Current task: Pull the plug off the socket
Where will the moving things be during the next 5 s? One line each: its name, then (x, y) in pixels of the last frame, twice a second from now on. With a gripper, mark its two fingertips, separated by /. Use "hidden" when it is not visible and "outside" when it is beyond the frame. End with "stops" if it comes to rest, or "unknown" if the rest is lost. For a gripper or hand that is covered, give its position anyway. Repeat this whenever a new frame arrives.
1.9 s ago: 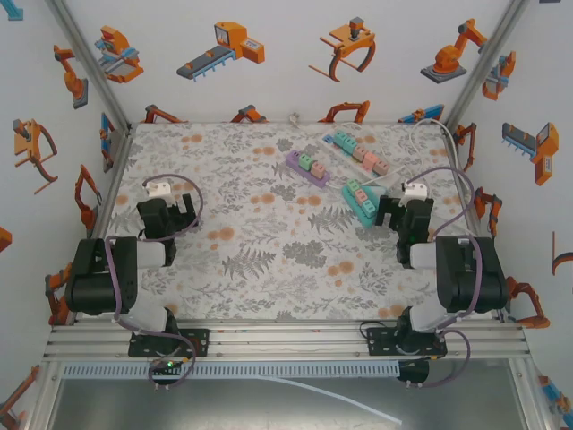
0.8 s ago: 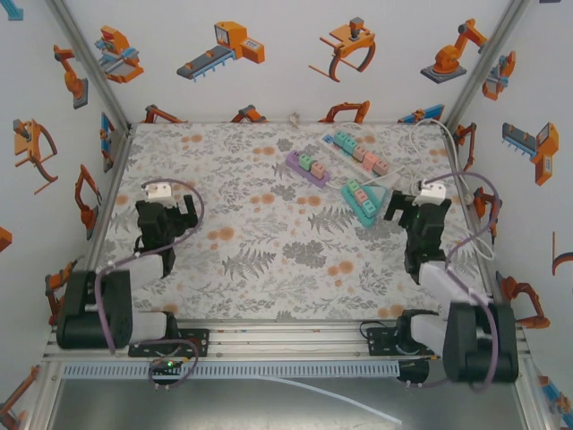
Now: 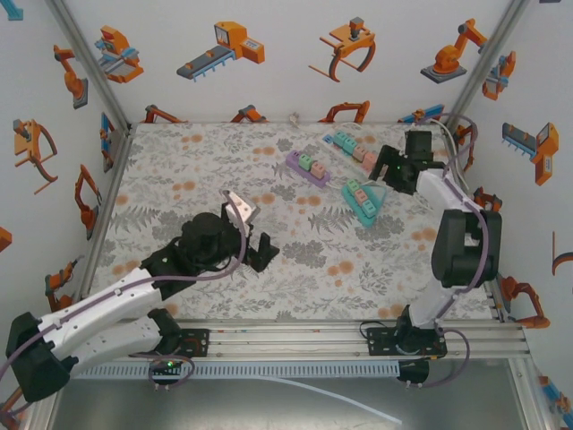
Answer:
teal triangular socket: (364, 202) (348, 206) (309, 238) (290, 271) (290, 271) (290, 271) (290, 270) (281, 268) (277, 268) stops
teal plug: (368, 208) (358, 212) (324, 240) (306, 273) (306, 276) (306, 276) (306, 276) (297, 272) (292, 271) stops
pink plug: (360, 196) (347, 204) (309, 237) (291, 273) (291, 275) (291, 275) (290, 275) (281, 272) (276, 271) stops
green plug: (354, 186) (335, 196) (294, 236) (275, 274) (275, 276) (275, 276) (274, 276) (265, 272) (260, 271) stops
robot's left gripper: (256, 216)/(281, 237) (254, 224)/(279, 247) (233, 219)/(262, 237) (230, 225)/(259, 242) (235, 225)/(264, 239) (257, 222)/(281, 230) (269, 233)/(290, 239) (273, 242)/(287, 245) (267, 241)/(279, 244) stops
robot's right gripper: (379, 164)/(399, 174) (358, 179)/(371, 182) (306, 208)/(317, 204) (279, 246)/(290, 239) (288, 226)/(302, 214) (308, 277)/(311, 249) (295, 280)/(294, 266) (286, 274)/(285, 263) stops

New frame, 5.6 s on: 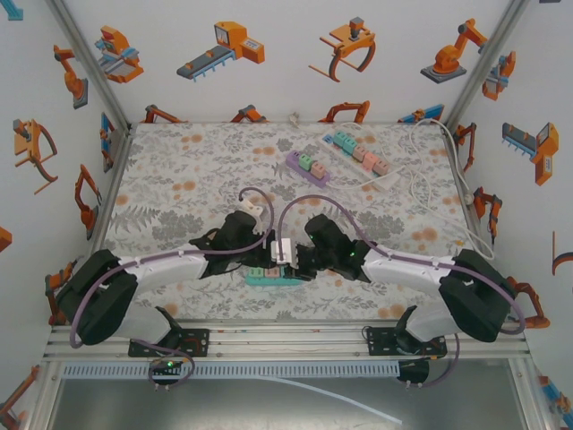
teal triangular socket: (272, 269) (277, 267) (280, 266) (282, 265) (283, 264) (277, 265) stops
teal plug: (288, 272) (291, 270) (294, 269) (298, 259) (304, 245) (327, 259) (324, 279) stops
pink plug: (272, 272) (275, 270) (278, 268) stops
green plug: (256, 272) (259, 268) (262, 266) (264, 266) (266, 266) (263, 271) hidden hidden (263, 271) stops
robot's left gripper: (265, 245)/(280, 248) (269, 242)/(285, 244) (269, 242)/(285, 242) (270, 239)/(284, 240) (259, 241)/(275, 243) (247, 231)/(271, 236) (261, 245)/(284, 259) (259, 242)/(283, 257) (246, 235)/(272, 244) (228, 237)/(255, 239) (225, 241)/(254, 242)
robot's right gripper: (275, 274)/(275, 263) (276, 271)/(277, 261) (279, 273)/(279, 262) (273, 267)/(273, 256) (302, 220)/(310, 216) (334, 243)/(341, 246) (325, 255)/(332, 258) (327, 254)/(339, 261) (320, 223)/(336, 220) (280, 263)/(282, 242) (273, 276)/(270, 259)

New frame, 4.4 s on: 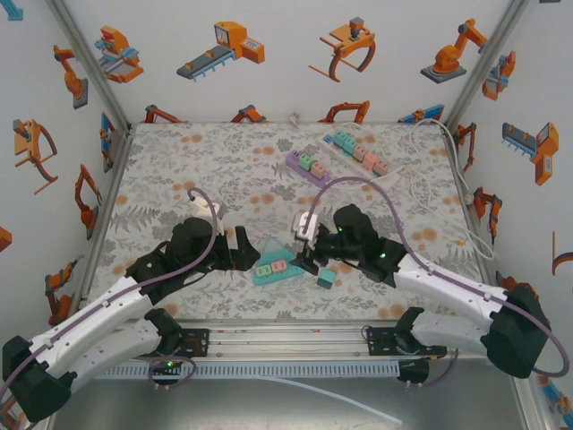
robot's left gripper: (228, 236)/(256, 239) (226, 239)/(254, 240) (230, 244)/(255, 243) (261, 237)/(276, 235) (264, 242)/(277, 241) (266, 241)/(280, 240) (267, 240)/(280, 240) (268, 240)/(280, 240) (269, 242)/(281, 242) (270, 237)/(281, 237) (265, 238)/(277, 238)
robot's right gripper: (284, 254)/(290, 233) (273, 274)/(270, 256) (269, 273)/(267, 263) (270, 275)/(267, 265) (268, 273)/(266, 263) (270, 274)/(267, 264) (270, 274)/(268, 264) (270, 274)/(268, 264) (270, 278)/(269, 268) (262, 264)/(261, 253) (264, 257)/(265, 246)

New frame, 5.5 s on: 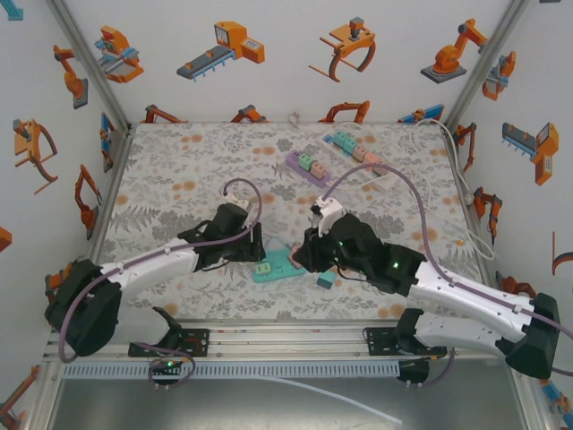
pink plug: (296, 257) (303, 292) (303, 294) stops
robot's left gripper: (247, 239)/(264, 240) (250, 236)/(270, 245) (245, 240)/(269, 254) (242, 240)/(267, 253) (223, 238)/(251, 244) (222, 241)/(250, 248) (213, 239)/(241, 241) (214, 247)/(241, 247) (221, 246)/(247, 242) (248, 243)/(264, 240) (259, 249)/(267, 246)
robot's right gripper: (294, 240)/(302, 236) (304, 271)/(312, 271) (303, 273)/(312, 274) (308, 274)/(322, 276) (298, 253)/(316, 241) (267, 231)/(279, 219) (254, 269)/(254, 247) (252, 276)/(250, 265) (258, 285)/(254, 275) stops

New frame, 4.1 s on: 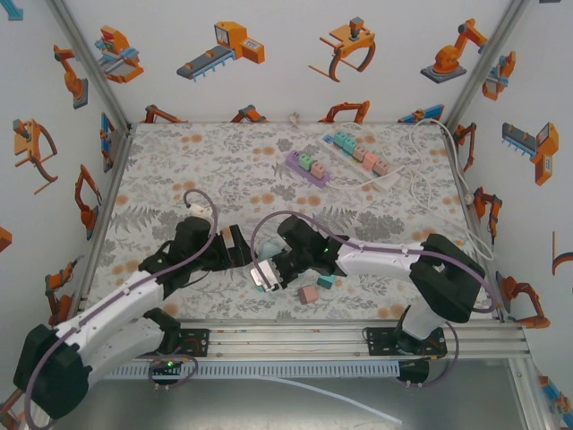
green plug: hidden hidden hidden (266, 275) (263, 278) hidden (264, 271) (299, 228) (356, 251) (350, 274) (349, 276)
robot's left gripper: (227, 245)/(252, 241) (252, 245)/(266, 242) (259, 249)/(267, 247) (258, 248)/(267, 246) (257, 245)/(266, 245) (259, 241)/(267, 241) (257, 237)/(264, 237) (244, 237)/(257, 239) (264, 243)/(276, 253) (285, 253)/(298, 275) (279, 244)/(296, 268)
robot's right gripper: (259, 286)/(254, 277) (259, 289)/(254, 279) (257, 287)/(253, 278) (254, 280)/(251, 270) (252, 281)/(249, 271) (249, 282)/(247, 271) (251, 272)/(250, 260) (305, 210)/(313, 206) (363, 235)/(370, 239) (354, 257)/(360, 262) (351, 254)/(362, 266)

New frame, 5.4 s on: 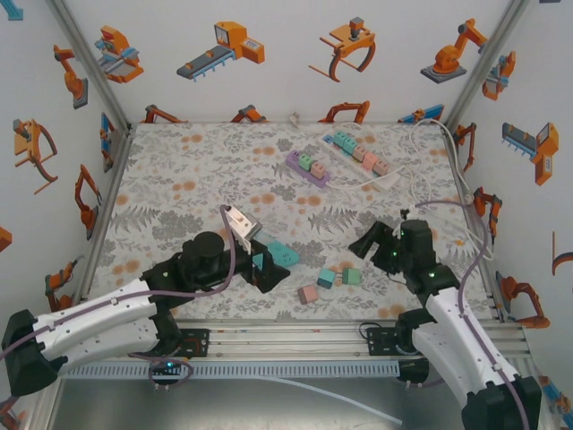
purple power strip: (307, 169) (307, 169) (307, 170) (305, 180) (303, 219) (299, 229) stops
robot's left gripper: (269, 237)/(289, 259) (249, 233)/(274, 251) (236, 233)/(264, 249) (232, 227)/(261, 241) (233, 220)/(263, 232) (241, 223)/(270, 234) (237, 216)/(266, 218) (250, 205)/(272, 204) (263, 210)/(283, 209) (270, 216)/(284, 215) (270, 215)/(283, 214)
robot's right gripper: (361, 233)/(377, 243) (320, 164)/(346, 157) (302, 165)/(322, 152) (303, 177)/(311, 169) (302, 230)/(302, 217) (302, 235)/(299, 218) (303, 228)/(301, 207) (293, 226)/(293, 209) (290, 225)/(289, 212) (287, 225)/(286, 217) (287, 225)/(286, 216)

